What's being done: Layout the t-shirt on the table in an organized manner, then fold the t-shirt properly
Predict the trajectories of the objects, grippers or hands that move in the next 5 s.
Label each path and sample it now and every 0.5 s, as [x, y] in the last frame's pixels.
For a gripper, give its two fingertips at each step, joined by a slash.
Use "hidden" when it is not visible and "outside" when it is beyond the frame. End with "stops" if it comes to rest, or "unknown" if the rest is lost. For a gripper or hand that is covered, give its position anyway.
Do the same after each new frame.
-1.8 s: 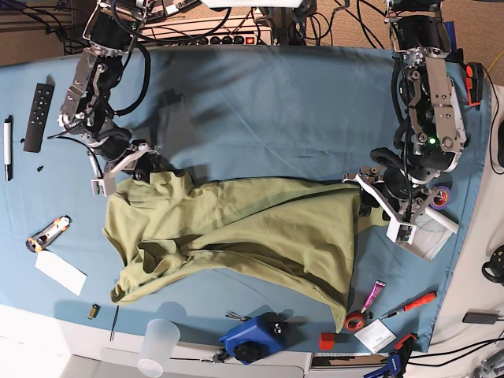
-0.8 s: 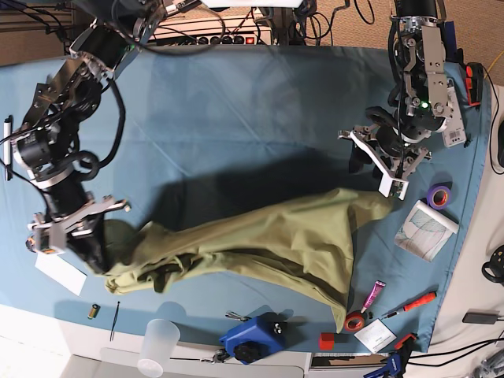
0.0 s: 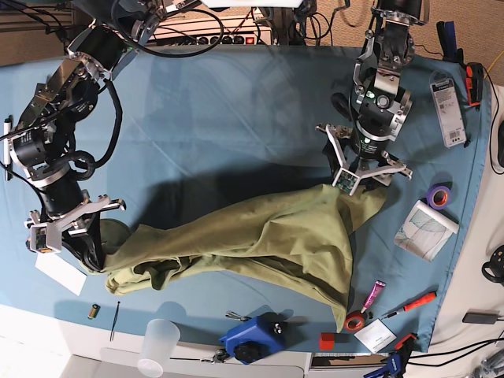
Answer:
olive green t-shirt: [252, 243] [250, 247] [250, 246] [250, 245] [249, 246] [247, 248] [240, 236] [231, 214] [217, 201] stops
robot's left gripper: [364, 194]/[339, 182] [383, 207]/[359, 200] [371, 200]/[371, 200] [387, 203]/[360, 193] [379, 215]/[351, 203] [372, 216]/[371, 216] [378, 213]/[377, 212] [376, 159]/[375, 159] [384, 147]/[383, 147] [376, 171]/[351, 161] [369, 171]/[356, 167]
robot's right gripper: [104, 259]/[103, 260] [101, 256]/[100, 257] [101, 256]/[99, 256] [100, 255]/[98, 256] [99, 255]/[98, 256] [99, 255]/[98, 256] [81, 223]/[80, 223] [102, 157]/[101, 157] [85, 128]/[84, 129] stops

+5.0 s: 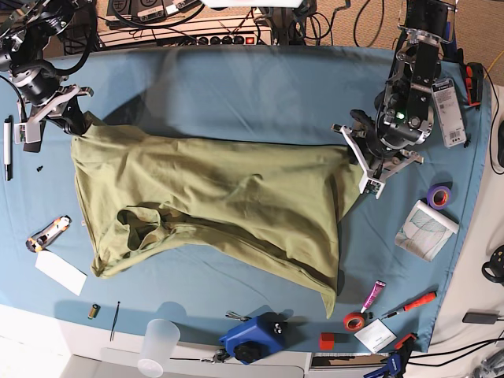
olive green t-shirt: [217, 199] [223, 186] [231, 167] [235, 155] [234, 154] [234, 154] [234, 154] [227, 176] [227, 177] [220, 186] [213, 195]
robot's left gripper: [369, 171]/[356, 167] [377, 163]/[375, 163] [388, 119]/[386, 119] [383, 98]/[378, 96] [397, 124]/[378, 118] [402, 148]/[383, 143] [402, 148]/[383, 142] [399, 148]/[379, 142] stops
robot's right gripper: [85, 125]/[84, 125] [88, 124]/[87, 124] [78, 103]/[77, 103] [86, 92]/[77, 93] [78, 123]/[64, 124] [118, 190]/[102, 196] [147, 207]/[146, 208] [113, 282]/[112, 283] [124, 274]/[113, 276] [105, 324]/[92, 324] [109, 308]/[90, 308]

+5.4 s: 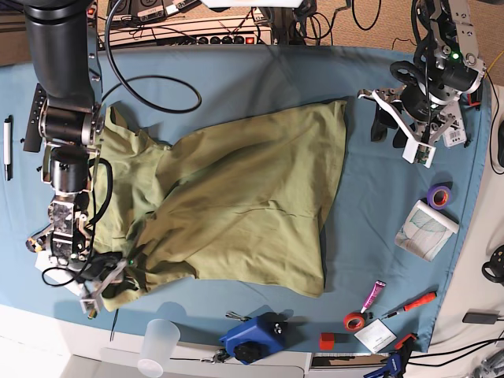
olive green t-shirt: [207, 202] [207, 202] [207, 202] [207, 202] [207, 202] [207, 202] [207, 202] [207, 202] [206, 203] [203, 194] [204, 173]
robot's left gripper: [395, 149]/[376, 144] [396, 151]/[376, 145] [381, 147]/[362, 141] [350, 128]/[331, 121] [345, 122]/[327, 117] [326, 122]/[320, 121] [325, 122]/[322, 121] [324, 122]/[321, 121] [327, 122]/[325, 122] [336, 118]/[334, 117] [361, 95]/[359, 94]
robot's right gripper: [122, 273]/[104, 274] [125, 292]/[104, 296] [76, 269]/[55, 269] [16, 197]/[0, 192] [14, 143]/[1, 139] [56, 134]/[45, 131] [89, 116]/[79, 111] [116, 124]/[103, 122] [108, 125]/[107, 125] [78, 119]/[77, 118] [69, 81]/[68, 81]

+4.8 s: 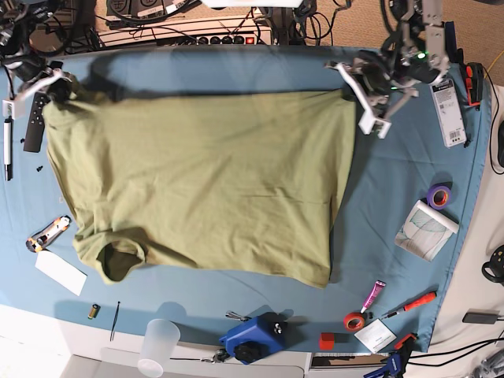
olive green t-shirt: [202, 180] [208, 163] [210, 163] [209, 175] [209, 184] [208, 189] stops
robot's left gripper: [349, 102]/[347, 101] [366, 76]/[365, 75] [366, 88]/[365, 87] [372, 122]/[370, 122] [376, 162]/[374, 162] [360, 175]/[358, 175] [355, 188]/[353, 188] [365, 190]/[348, 186] [375, 195]/[357, 191] [372, 144]/[353, 139] [368, 140]/[349, 135]
robot's right gripper: [68, 91]/[67, 91] [74, 66]/[73, 66] [76, 82]/[75, 82] [68, 110]/[67, 110] [73, 148]/[72, 148] [75, 163]/[74, 162] [81, 163]/[80, 163] [89, 177]/[78, 173] [56, 200]/[45, 197] [46, 123]/[36, 119] [77, 127]/[66, 122]

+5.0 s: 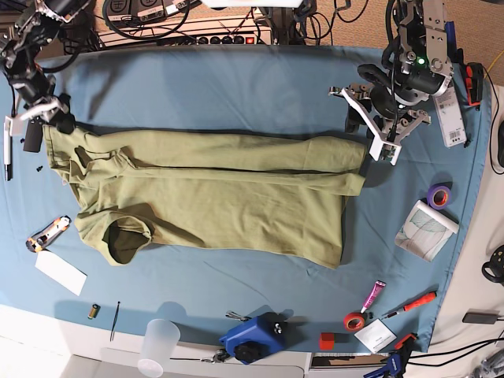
olive green t-shirt: [206, 191] [206, 191] [206, 191] [206, 191] [206, 191] [206, 191] [206, 191] [206, 191] [206, 191] [210, 188] [219, 176]
robot's left gripper: [368, 140]/[349, 135] [368, 140]/[349, 135] [368, 140]/[349, 135] [368, 140]/[349, 135] [368, 140]/[349, 135] [368, 141]/[349, 136] [358, 156]/[338, 151] [357, 156]/[332, 156] [340, 157]/[337, 157] [353, 157]/[352, 157] [363, 137]/[362, 137]
robot's right gripper: [77, 127]/[66, 122] [80, 136]/[70, 128] [72, 132]/[62, 123] [65, 126]/[56, 118] [60, 131]/[49, 122] [65, 136]/[55, 127] [62, 137]/[59, 134] [65, 136]/[62, 133] [65, 134]/[63, 133] [66, 141]/[65, 140] [61, 120]/[60, 119]

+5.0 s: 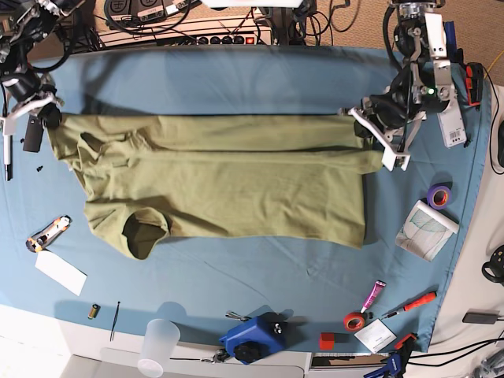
olive green t-shirt: [219, 176] [228, 149] stops
robot's left gripper: [363, 137]/[362, 137] [384, 118]/[383, 118] [395, 116]/[381, 115] [410, 131]/[392, 129] [414, 151]/[396, 150] [412, 150]/[394, 149] [412, 150]/[394, 149] [413, 170]/[397, 170] [396, 220]/[382, 219] [378, 231]/[365, 230] [378, 230]/[365, 228]
robot's right gripper: [61, 120]/[60, 119] [62, 91]/[60, 91] [68, 88]/[58, 85] [53, 110]/[44, 107] [63, 179]/[52, 179] [115, 217]/[101, 224] [140, 210]/[126, 219] [124, 208]/[123, 208] [116, 215]/[115, 215] [102, 247]/[101, 247] [96, 245]/[96, 245]

